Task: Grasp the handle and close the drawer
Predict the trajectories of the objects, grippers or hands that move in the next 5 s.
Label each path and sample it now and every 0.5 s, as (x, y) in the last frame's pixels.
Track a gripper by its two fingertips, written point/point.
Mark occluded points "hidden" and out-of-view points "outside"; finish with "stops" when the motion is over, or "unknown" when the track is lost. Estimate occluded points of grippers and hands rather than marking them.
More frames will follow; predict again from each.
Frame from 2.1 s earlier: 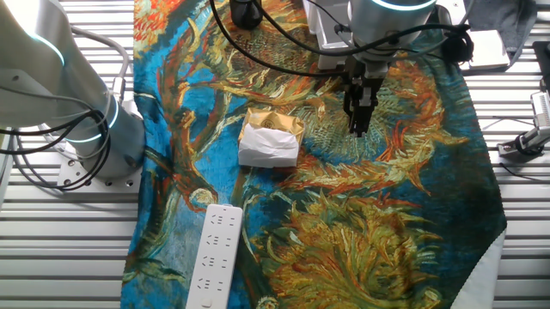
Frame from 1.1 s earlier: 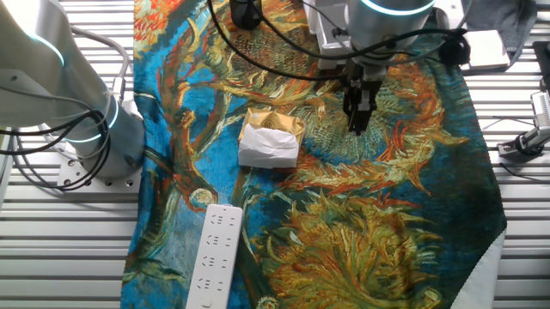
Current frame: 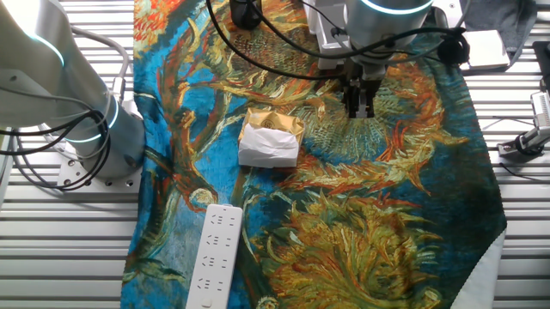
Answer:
gripper: (350, 112)/(350, 112) (350, 112)/(350, 112) (350, 112)/(350, 112) (350, 112)/(350, 112) (350, 112)/(350, 112) (350, 112)/(350, 112) (350, 112)/(350, 112) (352, 110)/(352, 110) (363, 107)/(363, 107) (381, 105)/(381, 105) (391, 104)/(391, 104)

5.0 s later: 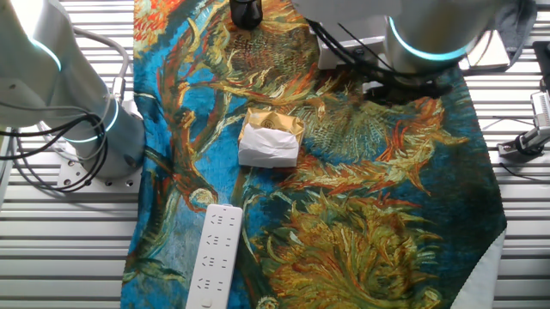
gripper: (391, 104)/(391, 104) (392, 107)/(392, 107) (392, 107)/(392, 107) (392, 107)/(392, 107) (390, 102)/(390, 102) (381, 93)/(381, 93) (372, 90)/(372, 90) stops

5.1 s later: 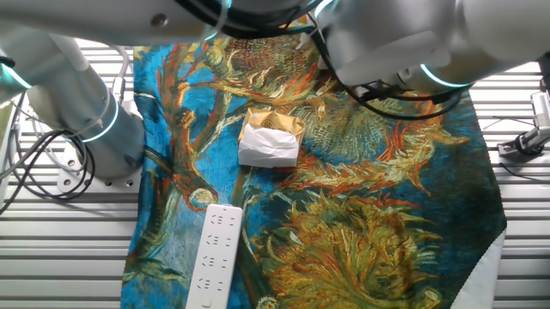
gripper: (374, 92)/(374, 92) (374, 90)/(374, 90) (381, 78)/(381, 78) (379, 69)/(381, 69) (370, 66)/(386, 62) (362, 66)/(378, 62) (354, 66)/(370, 62) (353, 63)/(369, 60) (357, 62)/(365, 60) (358, 60)/(364, 59) (361, 58)/(361, 58)

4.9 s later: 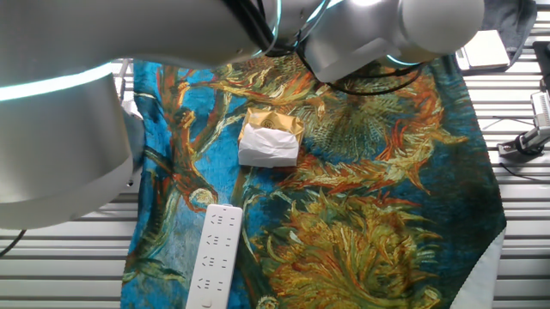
gripper: (360, 58)/(362, 58) (360, 60)/(364, 59) (357, 64)/(373, 59) (348, 69)/(381, 60) (346, 69)/(379, 61) (346, 67)/(379, 59) (345, 66)/(378, 58) (345, 65)/(377, 57) (350, 64)/(371, 59) (356, 62)/(365, 60) (356, 62)/(365, 60)

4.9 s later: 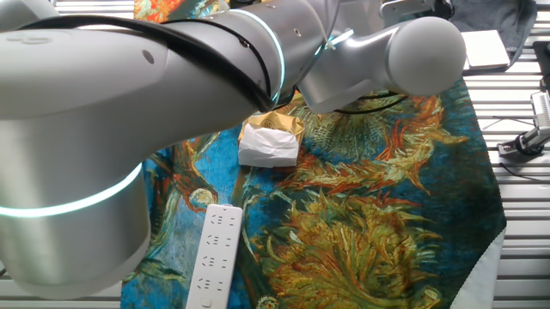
white plastic drawer: (351, 33) (351, 31) (351, 29) (350, 27) (349, 22) (349, 19) (348, 17) hidden hidden hidden hidden
gripper: (356, 62)/(365, 60) (355, 61)/(364, 59) (355, 59)/(364, 57) (355, 56)/(363, 55) (354, 54)/(362, 52) (353, 52)/(362, 50) (352, 50)/(361, 48) (351, 46)/(360, 45) (350, 44)/(359, 42) stops

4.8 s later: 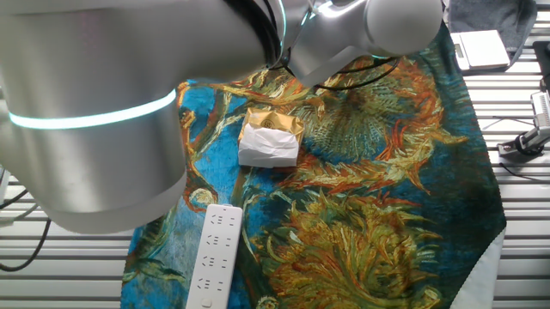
gripper: (349, 40)/(358, 39) (348, 38)/(357, 37) (347, 36)/(356, 35) (346, 33)/(355, 32) (345, 32)/(354, 31) stops

